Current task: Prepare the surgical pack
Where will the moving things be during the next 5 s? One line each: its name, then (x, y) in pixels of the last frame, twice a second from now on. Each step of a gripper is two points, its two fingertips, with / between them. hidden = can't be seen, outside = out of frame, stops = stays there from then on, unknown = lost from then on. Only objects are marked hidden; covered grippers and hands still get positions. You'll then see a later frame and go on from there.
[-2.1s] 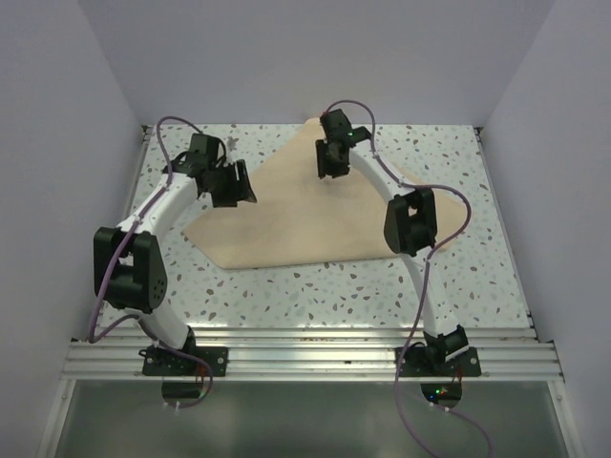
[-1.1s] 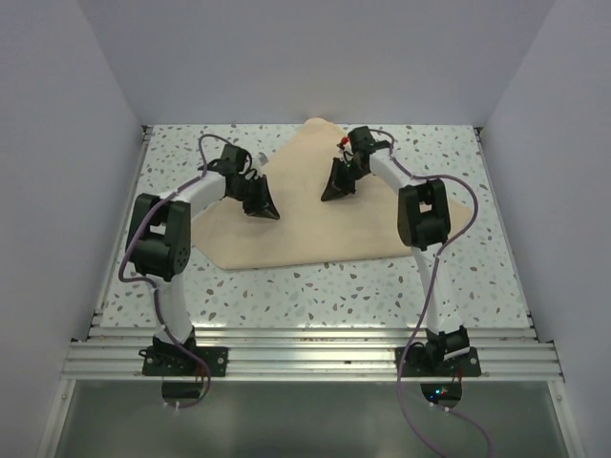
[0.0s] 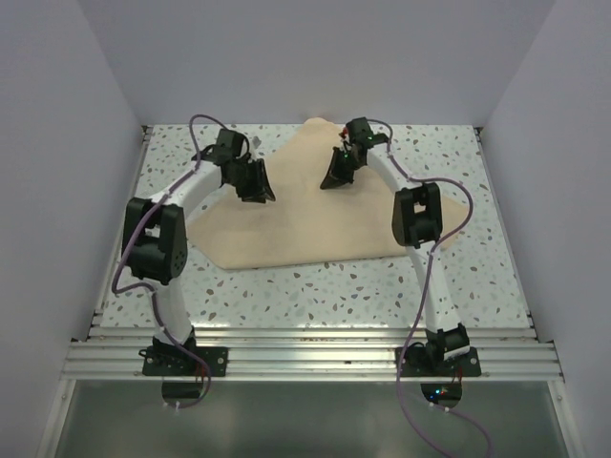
left gripper: (265, 203)/(275, 200) (194, 207)/(217, 198) (247, 223)/(249, 222) (261, 243)/(263, 242) (266, 253)/(268, 252) (264, 248)/(268, 248) (262, 247)/(267, 246) (262, 256)/(265, 255) (255, 262)/(257, 261) (239, 254)/(242, 253) (222, 236)/(234, 231)
right gripper: (320, 187)/(322, 189) (340, 168)/(348, 172) (368, 211)/(370, 212) (380, 236)/(382, 237) (385, 253)/(387, 254) (383, 253)/(385, 254) (386, 254)/(388, 255) (393, 256)/(395, 257) (404, 258)/(406, 259) (417, 251)/(419, 252) (400, 228)/(403, 230)

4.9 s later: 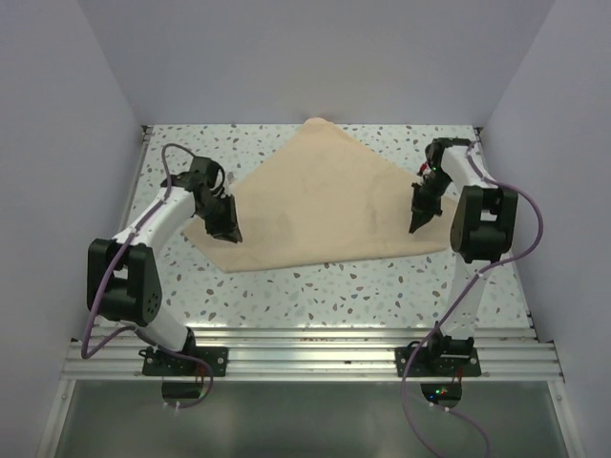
beige surgical wrap cloth: (322, 205) (322, 205) (322, 205) (322, 205) (329, 204) (343, 202) (349, 201) stops
left gripper: (237, 242)/(242, 241) (194, 227)/(218, 215) (181, 236)/(200, 223) (189, 235)/(198, 227) (218, 214)/(220, 213) (283, 177)/(285, 175) (330, 182)/(332, 180) (346, 190)/(347, 188) (353, 199)/(355, 198) (349, 206)/(361, 204) (328, 210)/(343, 210)
right gripper: (410, 232)/(411, 233) (380, 220)/(386, 223) (373, 215)/(378, 218) (372, 215)/(378, 218) (376, 224)/(382, 227) (388, 245)/(390, 246) (389, 246)/(390, 247) (389, 246)/(390, 247) (389, 246)/(390, 247) (389, 245)/(390, 246) (374, 228)/(382, 231)

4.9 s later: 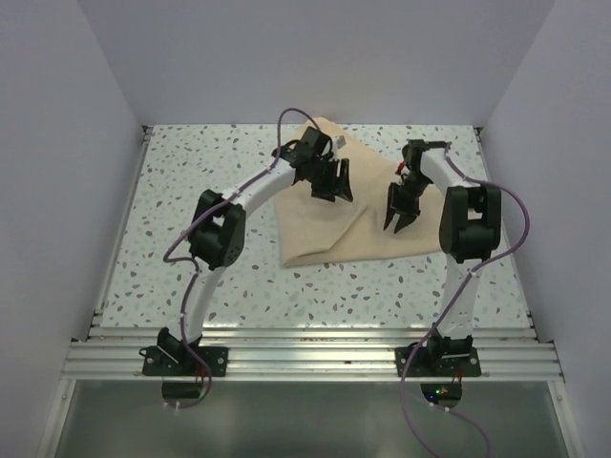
beige surgical wrap cloth: (352, 201) (352, 201) (352, 201) (352, 201) (352, 201) (352, 201) (352, 201) (352, 201) (352, 201) (347, 200) (332, 197)
left gripper: (334, 201)/(352, 201) (313, 232)/(319, 230) (304, 253)/(306, 251) (297, 264)/(299, 263) (290, 255)/(292, 253) (289, 238)/(291, 237) (287, 240)/(289, 239) (286, 241)/(288, 240) (285, 241)/(287, 240) (271, 233)/(273, 232) (261, 229)/(263, 228)
right gripper: (384, 230)/(394, 233) (349, 224)/(354, 225) (326, 237)/(328, 238) (329, 249)/(331, 250) (367, 224)/(377, 231) (415, 191)/(437, 208) (446, 200)/(468, 216) (453, 204)/(471, 218) (457, 209)/(465, 215) (429, 185)/(431, 187) (348, 168)/(350, 169)

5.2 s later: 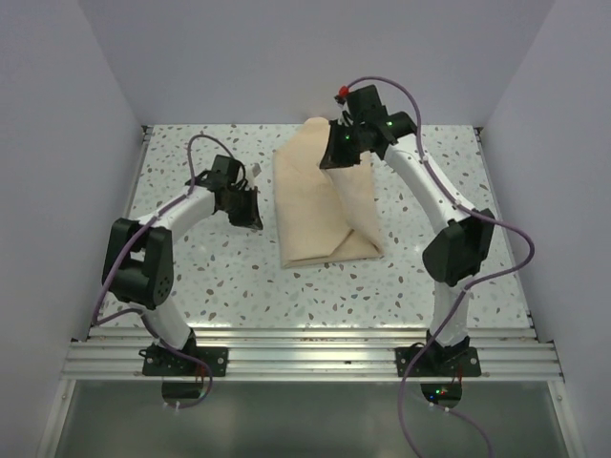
left gripper: (261, 230)/(263, 229) (261, 235)/(263, 234) (256, 235)/(258, 234) (252, 235)/(254, 234) (255, 231)/(257, 230) (293, 216)/(295, 215) (302, 227)/(304, 225) (302, 228)/(303, 226) (300, 228)/(302, 226) (295, 220)/(297, 218) (290, 211)/(292, 209)
right gripper: (320, 167)/(322, 169) (294, 194)/(296, 196) (288, 204)/(290, 206) (283, 214)/(285, 215) (273, 220)/(290, 220) (315, 231)/(318, 233) (324, 251)/(326, 253) (343, 257)/(345, 259) (356, 259)/(358, 260) (356, 233)/(358, 235) (355, 207)/(357, 209)

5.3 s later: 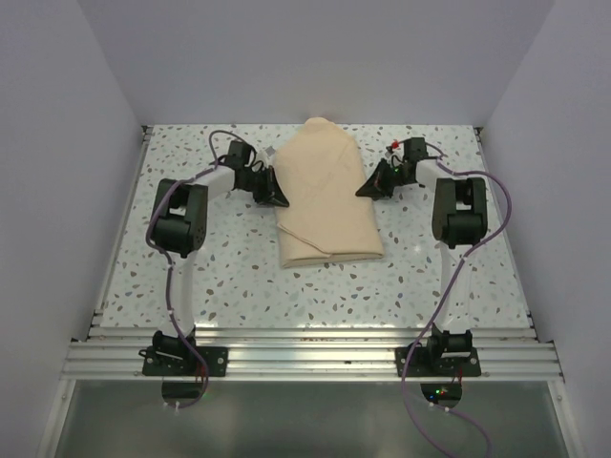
beige surgical wrap cloth: (326, 198) (323, 206) (322, 213) stops
left gripper: (287, 207)/(289, 205) (284, 215)/(286, 214) (282, 218)/(284, 216) (288, 196)/(290, 194) (283, 182)/(286, 179) (283, 173)/(287, 168) (272, 167)/(281, 160) (261, 167)/(271, 160) (273, 190)/(278, 187) (285, 221)/(287, 219) (278, 204)/(284, 201)
right gripper: (355, 194)/(357, 196) (353, 206)/(354, 208) (349, 210)/(351, 213) (342, 183)/(344, 186) (342, 168)/(344, 172) (344, 159)/(348, 164) (350, 155)/(359, 164) (359, 163)/(371, 175) (360, 189)/(367, 197) (356, 216)/(358, 218) (354, 194)/(361, 200)

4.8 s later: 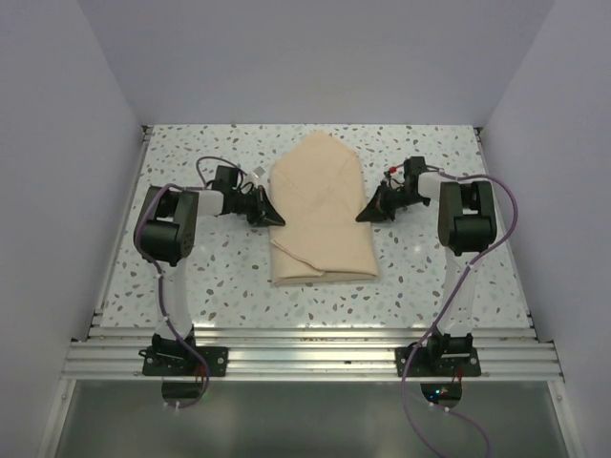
beige surgical wrap cloth: (322, 213) (322, 213) (322, 213) (322, 213) (321, 211) (321, 211) (323, 234) (324, 249) (323, 258) stops
left gripper: (284, 226)/(285, 224) (270, 174)/(282, 170) (260, 171)/(276, 164) (272, 170)/(280, 166) (279, 168)/(281, 167) (278, 170)/(279, 168) (276, 202)/(278, 200) (273, 236)/(275, 234) (271, 259)/(273, 257) (268, 249)/(281, 247) (268, 228)/(286, 226)
right gripper: (355, 219)/(357, 221) (354, 161)/(366, 171) (351, 152)/(364, 165) (346, 155)/(355, 163) (346, 158)/(348, 161) (349, 160)/(351, 162) (359, 193)/(361, 195) (365, 228)/(367, 231) (366, 251)/(369, 254) (351, 241)/(368, 248) (329, 214)/(346, 220)

